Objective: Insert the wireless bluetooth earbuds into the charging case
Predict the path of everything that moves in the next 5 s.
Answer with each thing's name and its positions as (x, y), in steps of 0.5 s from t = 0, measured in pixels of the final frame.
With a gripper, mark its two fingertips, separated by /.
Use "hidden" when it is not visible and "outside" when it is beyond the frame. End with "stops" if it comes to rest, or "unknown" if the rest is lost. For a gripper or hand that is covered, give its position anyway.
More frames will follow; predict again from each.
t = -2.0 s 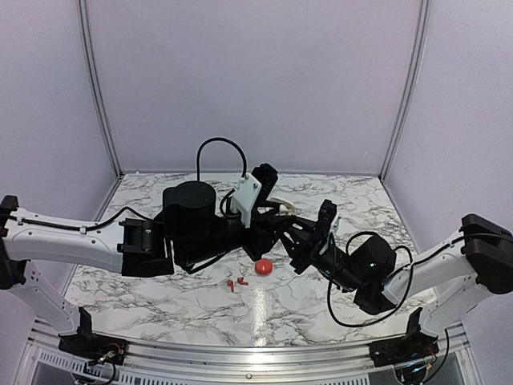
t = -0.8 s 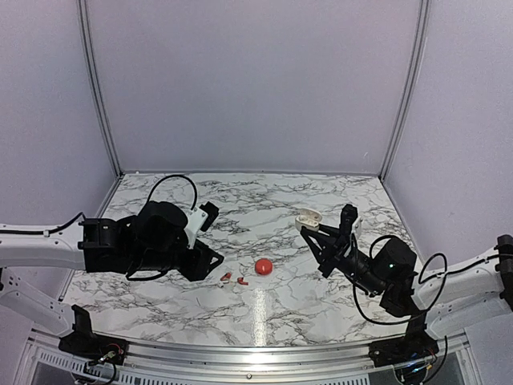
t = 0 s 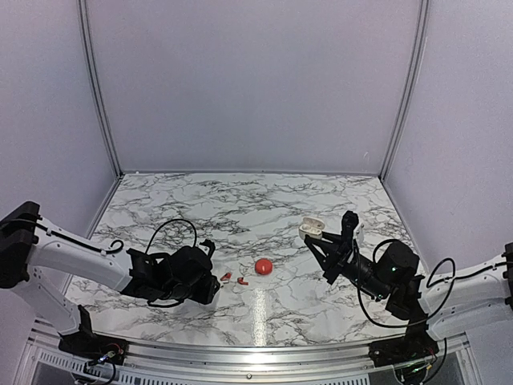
robot's left gripper: (205, 283)/(219, 287) (212, 282)/(227, 287) (201, 278)/(216, 283) (196, 267)/(209, 271) (209, 274)/(222, 278) (204, 275)/(217, 280) (208, 270)/(221, 277) (210, 272)/(219, 279) (212, 272)/(220, 277) (212, 270)/(220, 278) (210, 267)/(216, 274)

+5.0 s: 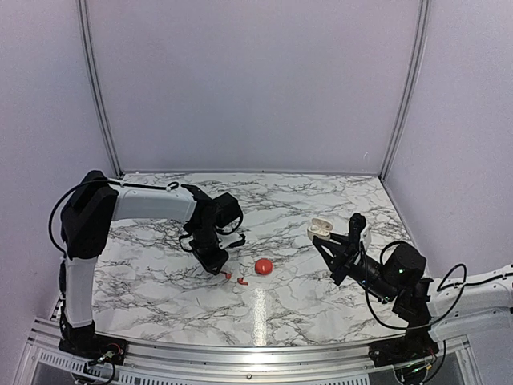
white charging case: (320, 229) (320, 229) (319, 230) (303, 240) (282, 232) (269, 223) (266, 224) (269, 219) (269, 220) hidden (273, 215)
robot's left gripper: (210, 266)/(216, 273) (210, 267)/(215, 273) (210, 268)/(213, 271) (212, 246)/(215, 249) (223, 213)/(226, 216) (248, 208)/(252, 211) (266, 209)/(270, 213) (271, 209)/(275, 214) (274, 210)/(278, 215) (276, 207)/(280, 211) (277, 204)/(281, 209)
robot's right gripper: (316, 239)/(319, 236) (316, 239)/(319, 236) (315, 239)/(318, 237) (299, 250)/(302, 247) (275, 241)/(277, 238) (264, 233)/(266, 230) (261, 233)/(264, 229) (264, 227)/(267, 224) (262, 229)/(264, 226) (265, 224)/(267, 221) (266, 221)/(269, 219)

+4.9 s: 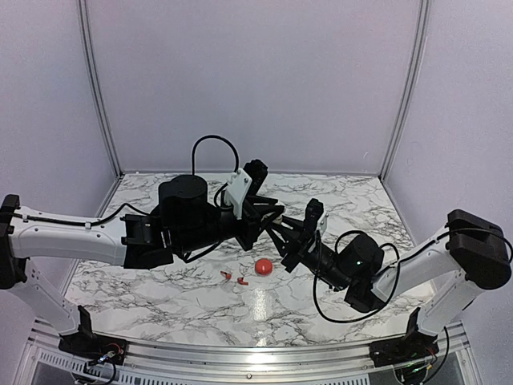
white charging case: (273, 215) (274, 212) (272, 211) (271, 210) (272, 209) (271, 205) (277, 204) (283, 208) (269, 241) (270, 242) (276, 224)
white earbud: hidden hidden hidden hidden hidden (274, 205) (281, 206) (288, 210) (275, 239) hidden hidden
robot's left gripper: (277, 205)/(281, 209) (278, 203)/(282, 207) (275, 201)/(279, 206) (273, 201)/(277, 205) (271, 200)/(277, 206) (269, 203)/(279, 212) (255, 195)/(271, 211) (234, 200)/(249, 229) (253, 228)/(261, 270) (261, 238)/(265, 276) (225, 211)/(249, 241)
robot's right gripper: (266, 222)/(269, 219) (267, 219)/(269, 217) (265, 219)/(267, 216) (264, 218)/(266, 215) (264, 217)/(267, 214) (266, 216)/(269, 213) (268, 211)/(271, 209) (280, 218)/(282, 215) (269, 252)/(269, 248) (269, 252)/(269, 248) (277, 229)/(279, 227)

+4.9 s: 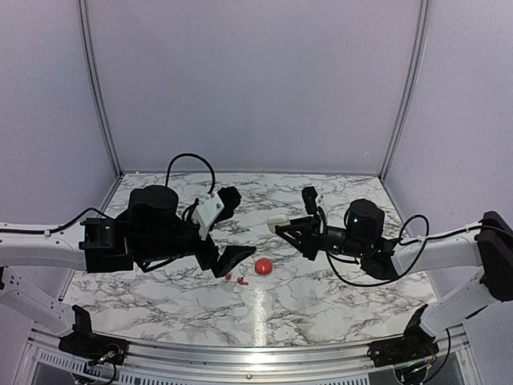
white charging case: (278, 224) (263, 227) (254, 230) (252, 231) (252, 231) hidden hidden hidden hidden hidden hidden
red charging case: (264, 266) (264, 266) (264, 266) (264, 266) (264, 266) (264, 266) (265, 266) hidden (262, 255) (266, 246) (266, 248)
robot's left gripper: (232, 214)/(254, 249) (194, 206)/(226, 220) (187, 209)/(220, 220) (206, 229)/(235, 246) (236, 247)/(260, 267) (248, 255)/(270, 273) (250, 260)/(269, 274) (252, 263)/(264, 271) (258, 249)/(271, 259) (262, 242)/(275, 253) (261, 244)/(274, 257)
robot's right gripper: (278, 230)/(279, 228) (265, 231)/(267, 230) (254, 236)/(255, 235) (258, 228)/(270, 224) (284, 219)/(298, 214) (300, 229)/(314, 225) (304, 236)/(317, 233) (304, 245)/(316, 244) (290, 244)/(299, 245) (275, 246)/(281, 246) (269, 249)/(271, 249)

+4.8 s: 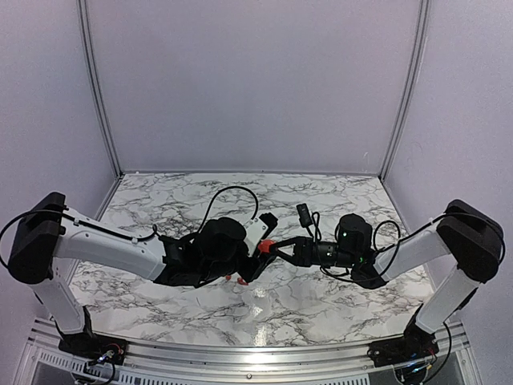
red charging case: (266, 248) (264, 247) (264, 248) (261, 259) (261, 268) hidden hidden hidden hidden hidden (268, 249)
robot's left gripper: (261, 244)/(274, 257) (259, 241)/(272, 255) (245, 227)/(266, 262) (244, 241)/(255, 280) (254, 252)/(258, 286) (257, 259)/(259, 283) (257, 251)/(261, 272) (257, 245)/(263, 265) (257, 243)/(264, 262) (255, 236)/(269, 267) (240, 220)/(256, 246)
robot's right gripper: (270, 249)/(273, 249) (268, 247)/(268, 247) (269, 248)/(269, 247) (266, 259)/(266, 258) (263, 267)/(264, 266) (262, 270)/(262, 270) (261, 267)/(261, 265) (261, 260)/(261, 259) (261, 256)/(261, 255) (262, 253)/(263, 252) (270, 256)/(270, 254)

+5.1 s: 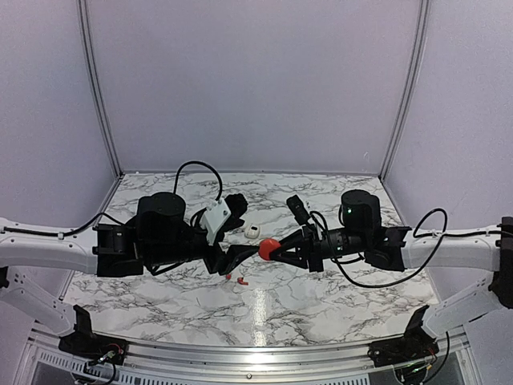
red charging case: (269, 249) (268, 253) (268, 257) (269, 255) (268, 256) (266, 257) (265, 259) (263, 262) (267, 262) (277, 259) (281, 255)
robot's left gripper: (243, 224)/(258, 249) (249, 226)/(264, 249) (247, 220)/(263, 241) (247, 224)/(261, 248) (254, 237)/(266, 261) (252, 238)/(264, 262) (250, 235)/(262, 259) (247, 228)/(260, 252) (240, 224)/(255, 246) (212, 244)/(228, 260) (217, 258)/(231, 273)
robot's right gripper: (270, 256)/(271, 254) (269, 262)/(269, 260) (270, 263)/(270, 261) (271, 262)/(271, 260) (270, 264)/(270, 261) (267, 268)/(268, 265) (266, 266)/(266, 263) (266, 271)/(266, 267) (270, 274)/(270, 271) (281, 270)/(281, 266) (283, 266)/(283, 263)

